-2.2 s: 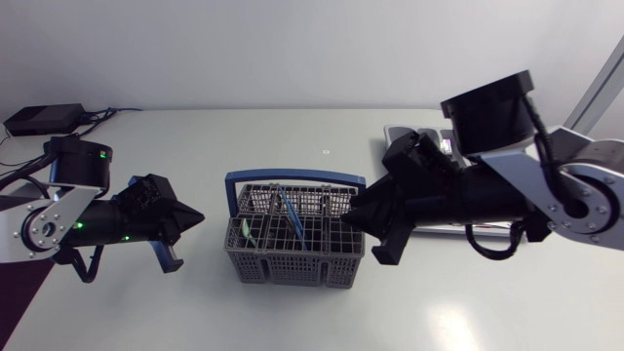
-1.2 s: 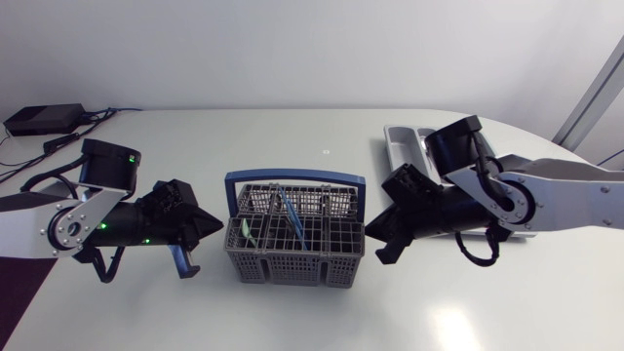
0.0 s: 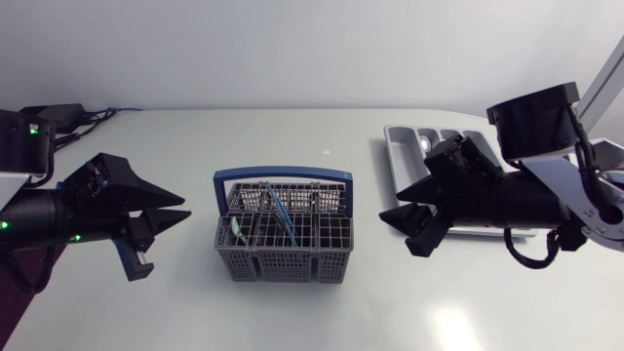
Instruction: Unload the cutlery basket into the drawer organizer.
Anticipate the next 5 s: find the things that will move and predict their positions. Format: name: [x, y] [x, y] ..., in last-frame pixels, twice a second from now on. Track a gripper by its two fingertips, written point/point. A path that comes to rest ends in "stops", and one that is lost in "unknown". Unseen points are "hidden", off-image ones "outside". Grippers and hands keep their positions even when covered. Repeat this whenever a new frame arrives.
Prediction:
blue chopstick: [283, 213] [283, 213] [283, 213] [283, 213] [283, 213] [284, 213] [304, 194] [386, 152] [433, 147] [432, 161] [424, 176]
robot's left gripper: [186, 209]/[194, 227] [178, 205]/[191, 232] [175, 207]/[189, 237] [178, 213]/[193, 244] [179, 212]/[198, 253] [178, 208]/[200, 254] [178, 207]/[201, 254] [178, 207]/[201, 254] [183, 209]/[204, 256] [188, 211]/[207, 259] [189, 212]/[209, 260]
robot's right gripper: [378, 220]/[397, 200] [323, 232]/[344, 206] [300, 226]/[319, 196] [280, 231]/[295, 201] [278, 221]/[285, 207] [282, 214]/[283, 213] [290, 184]/[290, 184] [388, 146]/[388, 145] [444, 131]/[444, 131] [425, 150]/[426, 150] [418, 162]/[419, 162]

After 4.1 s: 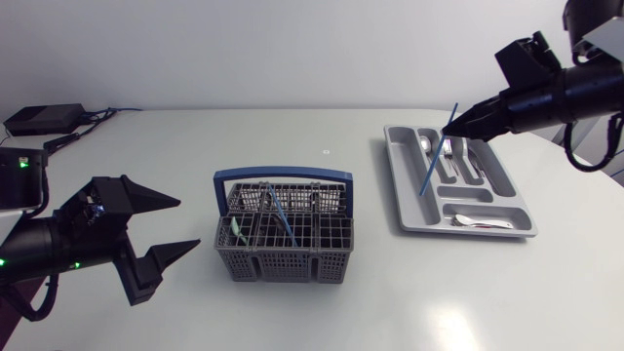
blue chopstick: [439, 149] [430, 164] [422, 179] [413, 194] [413, 194] [413, 194] [413, 194] [413, 194] [413, 194] hidden hidden
robot's right gripper: [442, 134]/[442, 134] [424, 155]/[424, 155] [417, 162]/[420, 162] [405, 161]/[421, 157] [357, 156]/[377, 138] [291, 193]/[309, 172] [266, 213]/[285, 191] [262, 211]/[280, 193] [267, 209]/[284, 194] [265, 208]/[279, 196] [268, 206]/[276, 199]

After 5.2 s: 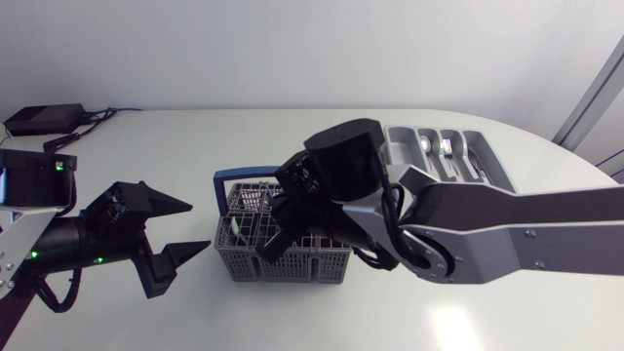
blue chopstick: [284, 216] [287, 217] [289, 218] [300, 205] [341, 153] [409, 119] [444, 137] [424, 167] [421, 193] stops
robot's left gripper: [194, 214]/[214, 257] [195, 215]/[214, 257] [195, 215]/[215, 258] [195, 214]/[214, 257] [197, 216]/[216, 259] [203, 216]/[221, 261] [206, 196]/[224, 245] [223, 197]/[234, 254] [258, 217]/[251, 281] [289, 209]/[269, 266] [298, 206]/[274, 248]
robot's right gripper: [270, 204]/[274, 201] [272, 203]/[272, 203] [282, 207]/[282, 207] [284, 194]/[285, 194] [325, 144]/[325, 144] [404, 96]/[404, 95] [451, 105]/[452, 105] [429, 132]/[429, 132] [413, 157]/[415, 157] [409, 149]/[434, 149] [430, 167]/[462, 154]

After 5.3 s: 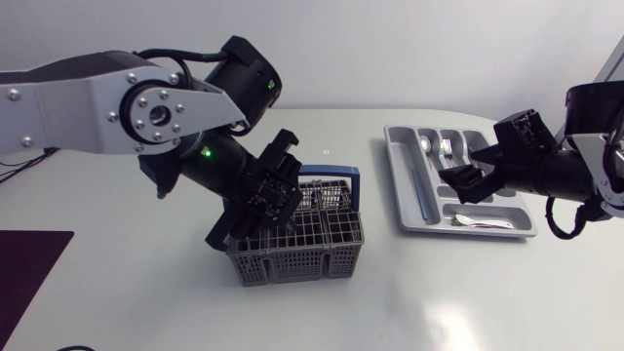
small metal spoon: [291, 232] [291, 232] hidden hidden hidden hidden hidden [356, 142] [379, 159] [382, 167] [380, 167]
robot's left gripper: [295, 205]/[274, 236] [293, 209]/[279, 229] [291, 219]/[282, 231] [288, 227]/[285, 230] [288, 209]/[285, 213] [285, 186]/[283, 190] [287, 152]/[286, 157] [336, 137]/[338, 141] [355, 138]/[358, 142] [354, 152]/[357, 155] [349, 149]/[352, 152]
robot's right gripper: [436, 175]/[470, 158] [440, 185]/[475, 165] [440, 185]/[476, 165] [439, 189]/[475, 169] [438, 189]/[476, 167] [444, 188]/[486, 163] [446, 187]/[492, 157] [427, 193]/[473, 155] [387, 191]/[412, 166] [366, 171]/[383, 152] [366, 161]/[369, 158]

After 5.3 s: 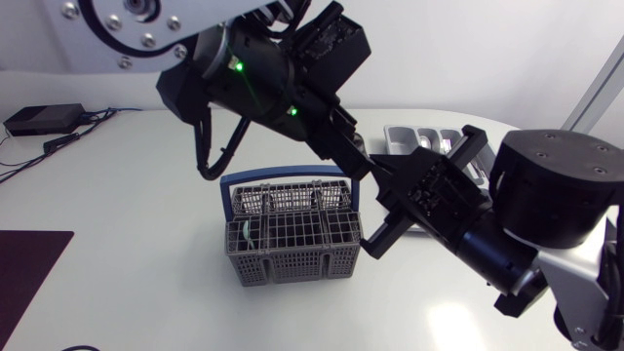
small metal spoon: [379, 167] [402, 165] [453, 202] [470, 204] [481, 210] [479, 223] stops
robot's left gripper: [347, 147]/[353, 153] [294, 89]/[331, 123] [215, 86]/[247, 133] [199, 61]/[226, 121] [234, 171]/[223, 235] [259, 213]/[230, 268] [248, 228]/[218, 274] [248, 229]/[214, 263] [253, 228]/[216, 248] [254, 235]/[225, 248] [239, 237]/[234, 240]
robot's right gripper: [366, 160]/[367, 160] [399, 168]/[399, 168] [450, 207]/[450, 207] [474, 203]/[474, 203] [481, 213]/[481, 213] [476, 228]/[477, 204] [470, 241]/[473, 203] [468, 247]/[471, 201] [460, 257]/[463, 209] [457, 257]/[459, 209] [455, 257]/[457, 208]

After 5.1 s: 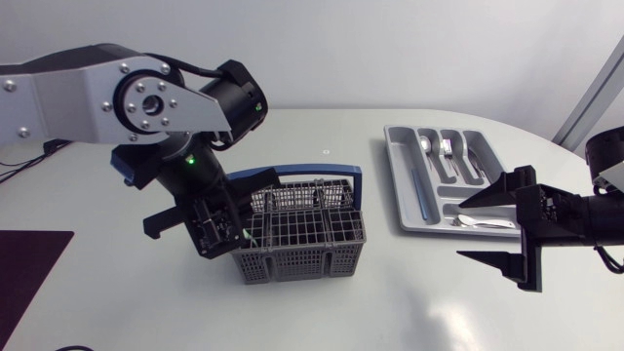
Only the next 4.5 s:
gray cutlery basket with blue handle: [296, 229] [311, 225] stops
mint green spoon: [250, 237] [258, 232] hidden [262, 231] [262, 231] [262, 231] [262, 231] hidden hidden hidden
robot's left gripper: [238, 238]/[233, 239] [240, 234]/[236, 235] [269, 220]/[239, 234] [297, 105]/[284, 164] [241, 135]/[254, 190] [198, 137]/[229, 177] [169, 140]/[204, 170] [167, 152]/[201, 180] [193, 212]/[202, 263] [205, 240]/[201, 300]
robot's right gripper: [455, 257]/[457, 208] [455, 261]/[457, 211] [454, 265]/[457, 215] [457, 265]/[461, 215] [405, 268]/[409, 213] [294, 231]/[315, 201] [250, 229]/[279, 208] [251, 233]/[272, 216] [256, 232]/[268, 223] [256, 230]/[263, 224]

